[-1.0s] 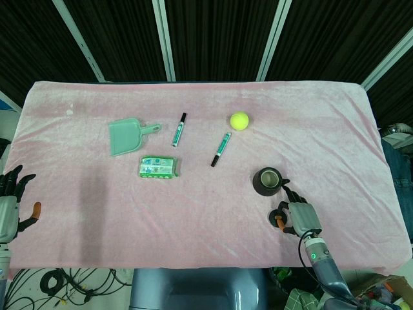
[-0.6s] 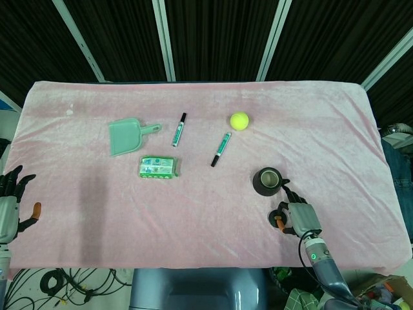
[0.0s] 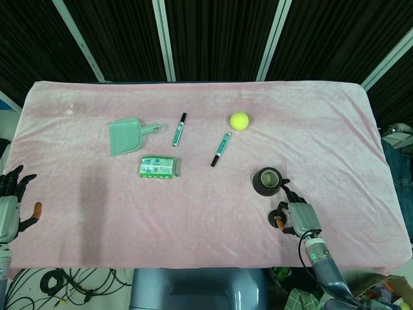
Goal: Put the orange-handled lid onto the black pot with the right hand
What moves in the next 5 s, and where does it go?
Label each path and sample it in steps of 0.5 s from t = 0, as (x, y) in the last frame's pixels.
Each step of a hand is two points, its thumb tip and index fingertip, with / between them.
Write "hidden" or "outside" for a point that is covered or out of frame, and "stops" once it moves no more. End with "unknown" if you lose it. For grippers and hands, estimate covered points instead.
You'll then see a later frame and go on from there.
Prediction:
black lid with orange handle: (277, 218) (277, 215) (294, 198) (288, 179) (275, 175) (271, 176) stops
right hand: (278, 220)/(279, 214) (279, 216)/(279, 211) (295, 200)/(296, 194) (288, 180)/(289, 174) (276, 176)/(277, 170) (271, 177)/(273, 172) (272, 178)/(273, 172) (272, 179)/(272, 173) (270, 180)/(271, 174) (270, 180)/(271, 169) (272, 183)/(273, 156)

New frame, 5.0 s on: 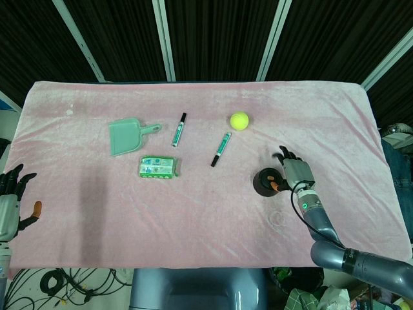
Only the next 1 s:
right hand: (272, 183)/(273, 156) (285, 180)/(291, 138) (336, 218)/(345, 174)

